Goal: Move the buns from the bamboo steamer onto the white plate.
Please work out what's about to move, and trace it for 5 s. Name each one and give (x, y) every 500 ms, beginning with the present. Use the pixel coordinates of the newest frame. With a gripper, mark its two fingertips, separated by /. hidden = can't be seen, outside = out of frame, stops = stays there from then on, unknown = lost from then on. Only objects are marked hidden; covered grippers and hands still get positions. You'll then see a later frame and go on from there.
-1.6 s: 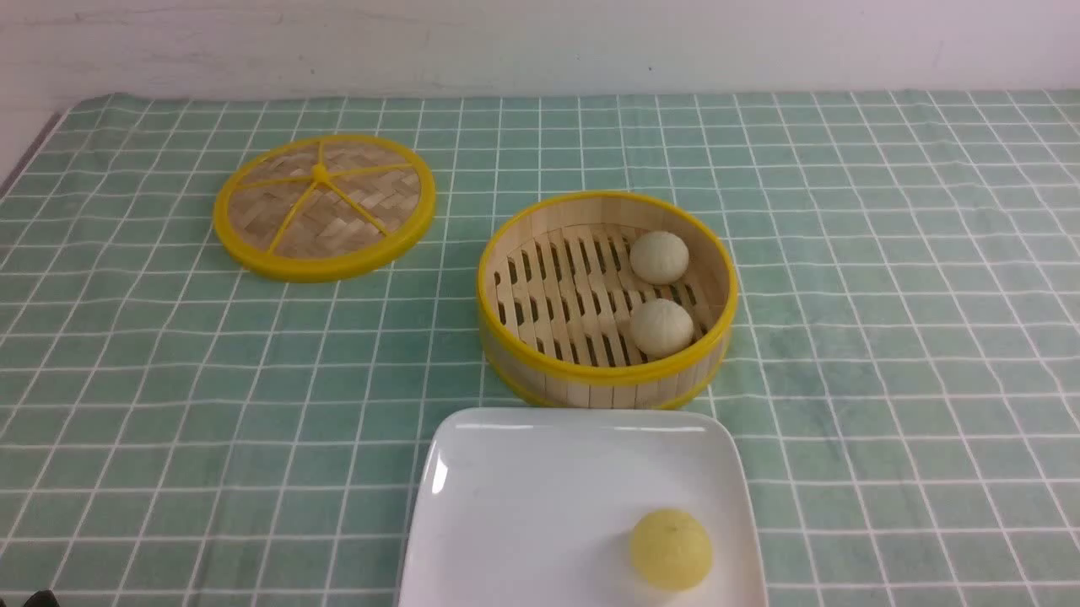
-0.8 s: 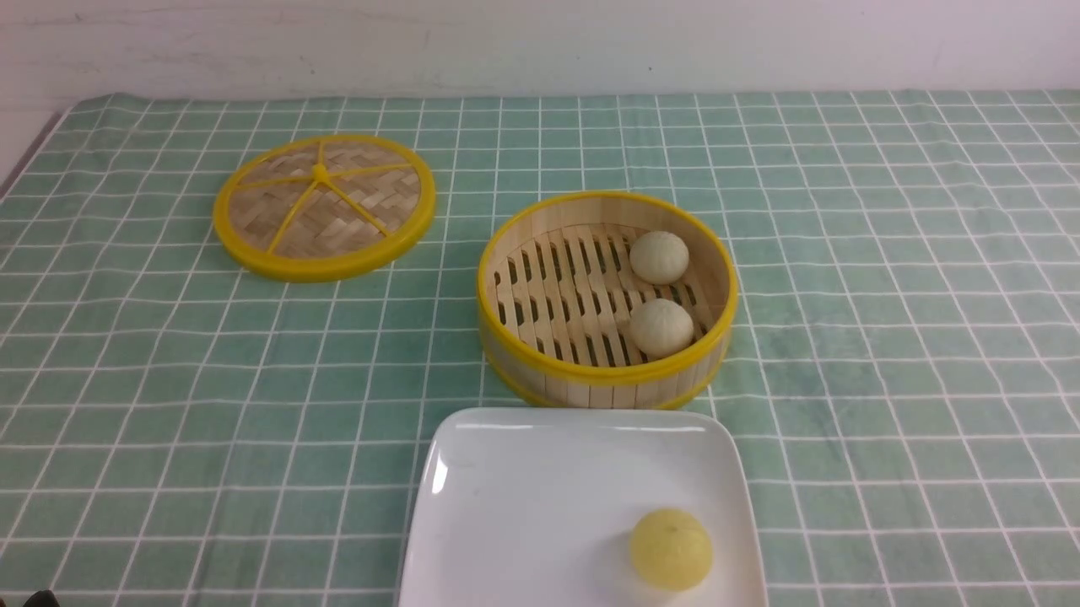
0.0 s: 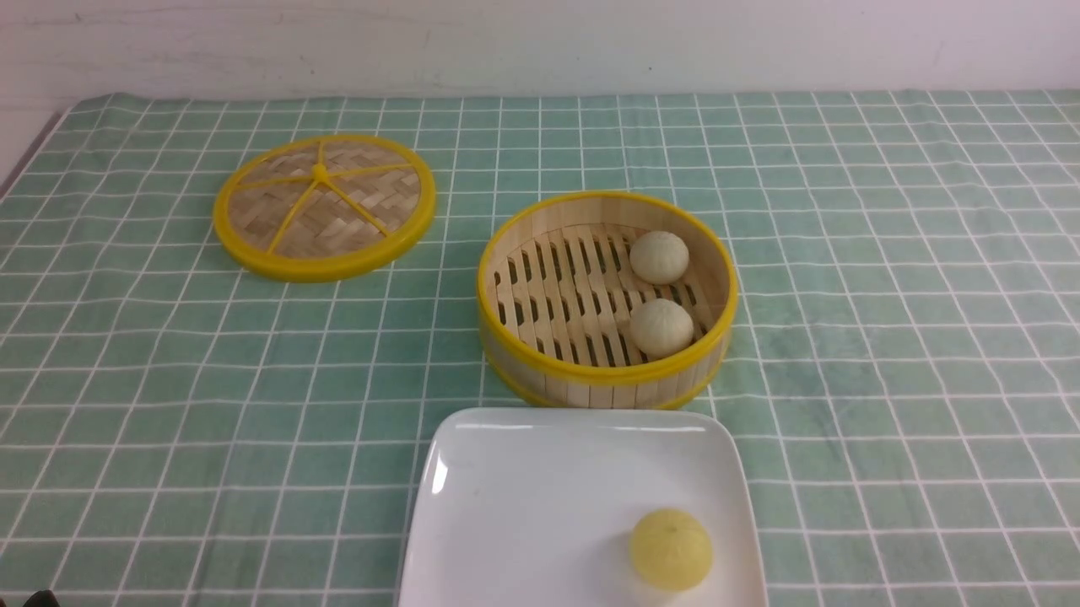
beige bun: (658, 256) (658, 256) (658, 256) (658, 256) (658, 256) (658, 256) (642, 302) (602, 426) (580, 516) stops
robot's left gripper: outside (139, 605)/(136, 574) (64, 538)/(72, 512) outside outside outside outside outside outside outside outside
robot's right gripper: outside outside outside (1071, 551)/(1071, 551) (706, 358)/(709, 356) (653, 241)/(687, 231) (686, 212)/(690, 211) (581, 483)/(588, 478) (601, 344)/(656, 315) (630, 323)/(667, 308) (689, 304)/(694, 303)

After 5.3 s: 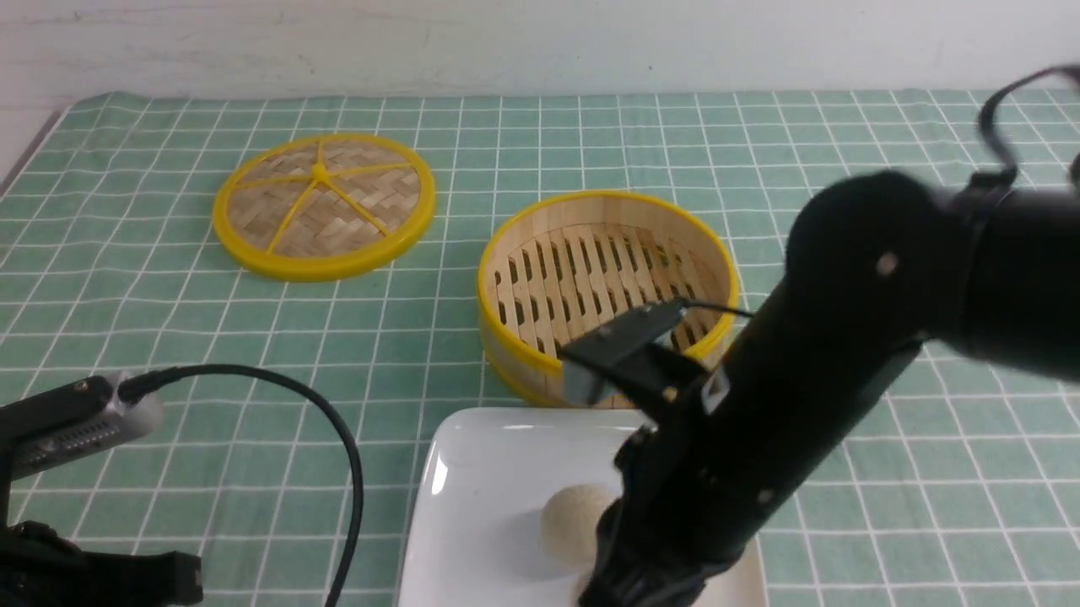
robot's right gripper: (608, 593)/(612, 589) outside (749, 454)/(758, 442) (1072, 433)/(1072, 433) (1013, 442)/(1014, 441) (1013, 440)/(1015, 439) (1076, 440)/(1078, 438) outside outside stops

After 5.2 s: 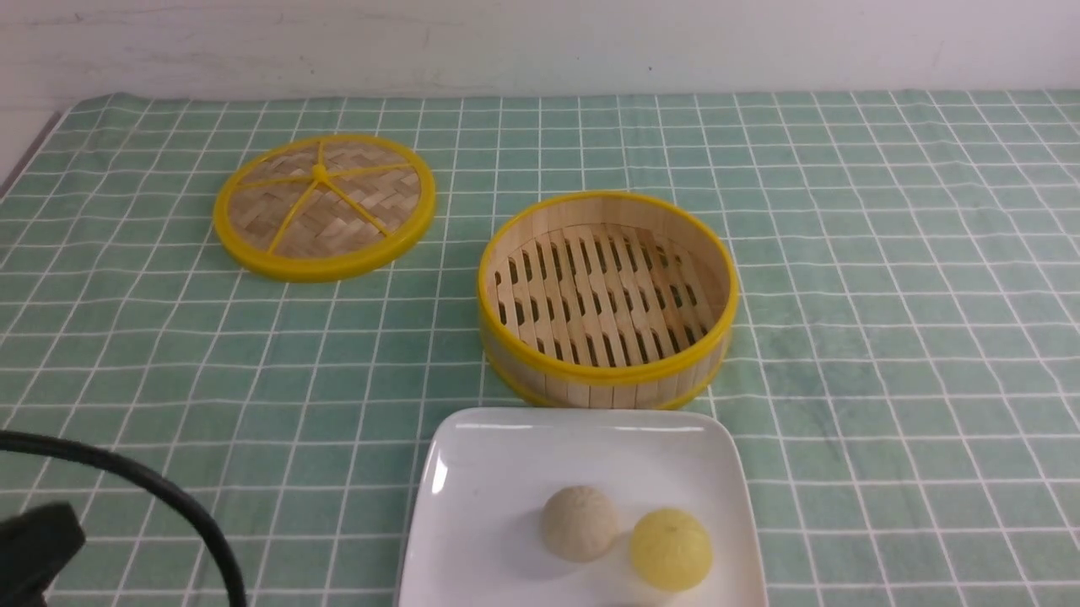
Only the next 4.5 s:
robot's left gripper: (64, 545)/(64, 545) (122, 451)/(124, 451) (131, 491)/(134, 491) (143, 563)/(149, 562) (106, 597)/(114, 596) outside outside outside stops

